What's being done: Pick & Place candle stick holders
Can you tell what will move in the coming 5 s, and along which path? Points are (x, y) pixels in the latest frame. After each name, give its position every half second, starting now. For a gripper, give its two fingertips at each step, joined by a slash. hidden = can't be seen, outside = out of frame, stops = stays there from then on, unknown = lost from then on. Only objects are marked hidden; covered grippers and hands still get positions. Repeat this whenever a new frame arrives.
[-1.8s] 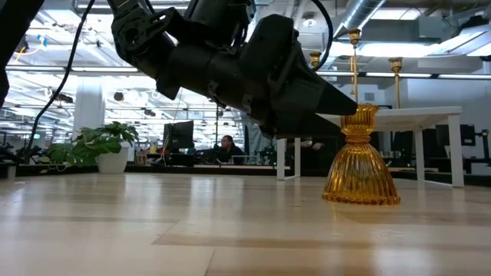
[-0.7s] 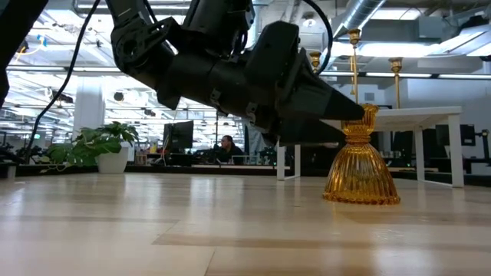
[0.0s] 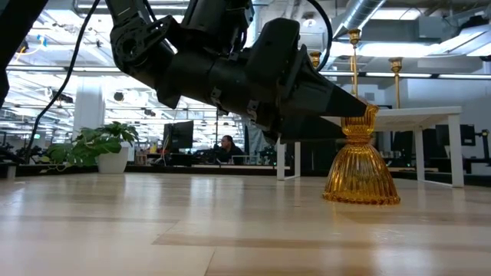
amber ribbed glass candlestick holder: (361, 156) (361, 156) (363, 156) (363, 156) (364, 151) (360, 81) (354, 70) (358, 69) (368, 81) (366, 84) (369, 79)
left gripper: (367, 111)/(348, 135) (368, 122)/(349, 142) (385, 119)/(359, 139) (397, 106)/(366, 125) (388, 126)/(365, 133) (379, 58)/(357, 67) (369, 49)/(350, 56) (369, 51)/(352, 57) (376, 67)/(361, 71) (375, 68)/(359, 72) (377, 63)/(361, 66)

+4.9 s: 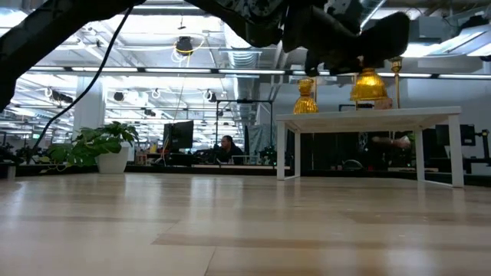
amber ribbed glass candlestick holder: (368, 79) (370, 78) (372, 77) (370, 88) (369, 94) (369, 94) (371, 93) stops
left gripper: (377, 63)/(361, 66) (378, 63)/(363, 65) (379, 62)/(366, 63) (377, 73)/(364, 74) (375, 78)/(363, 79) (376, 80)/(362, 81) (380, 80)/(359, 81) (383, 76)/(359, 78) outside outside outside

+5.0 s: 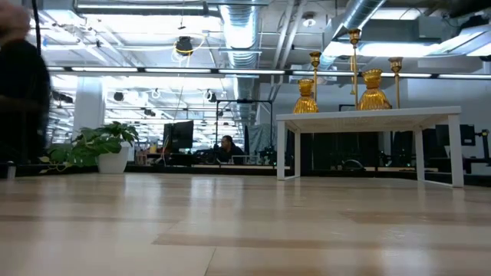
right gripper: outside outside outside outside outside (422, 18)/(425, 22) (415, 15)/(417, 18) (406, 12)/(409, 15) (403, 12)/(405, 15) outside outside

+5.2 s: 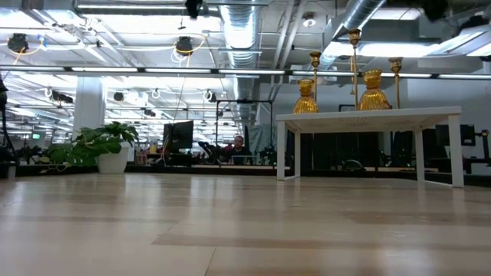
amber ribbed glass candlestick holder: (373, 92) (373, 92) (373, 92) (372, 92) (367, 93) (361, 94) stops
left gripper: outside (195, 1)/(192, 3) (193, 2)/(189, 5) (192, 15)/(189, 18) (191, 22)/(188, 25) stops
right gripper: outside (384, 62)/(387, 65) (397, 82)/(400, 85) (387, 89)/(390, 91) (375, 95)/(378, 98) (376, 79)/(379, 82) outside outside outside outside outside

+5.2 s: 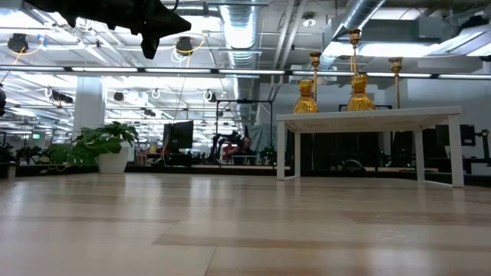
amber ribbed glass candlestick holder: hidden hidden hidden hidden hidden hidden hidden (477, 76) (430, 52) (417, 70) (413, 80)
right gripper: outside outside outside outside outside outside outside (465, 51)/(488, 54) (426, 40)/(440, 41) (411, 61)/(423, 61) (406, 71)/(418, 71)

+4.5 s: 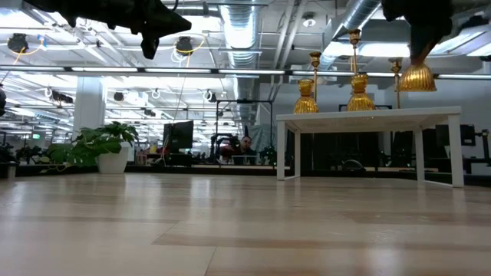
amber ribbed glass candlestick holder: (417, 70) (413, 80) (409, 90) (409, 90) (409, 90) (409, 90) (409, 90) (407, 90) (401, 92) (396, 93) (394, 94)
left gripper: (192, 25)/(189, 28) (192, 25)/(189, 28) (192, 25)/(189, 28) (192, 25)/(189, 28) (187, 23)/(184, 26) (176, 18)/(173, 21) (164, 13)/(162, 16) (158, 16)/(155, 19) (158, 30)/(156, 33) (159, 43)/(157, 47) (163, 51)/(160, 54)
right gripper: (411, 61)/(423, 61) (406, 71)/(418, 71) (400, 82)/(413, 81) (393, 68)/(408, 69) (390, 52)/(404, 56) (393, 33)/(400, 43) (396, 13)/(396, 31) (395, 5)/(390, 28) (387, 13)/(380, 40) (379, 22)/(371, 53) (405, 0)/(381, 28)

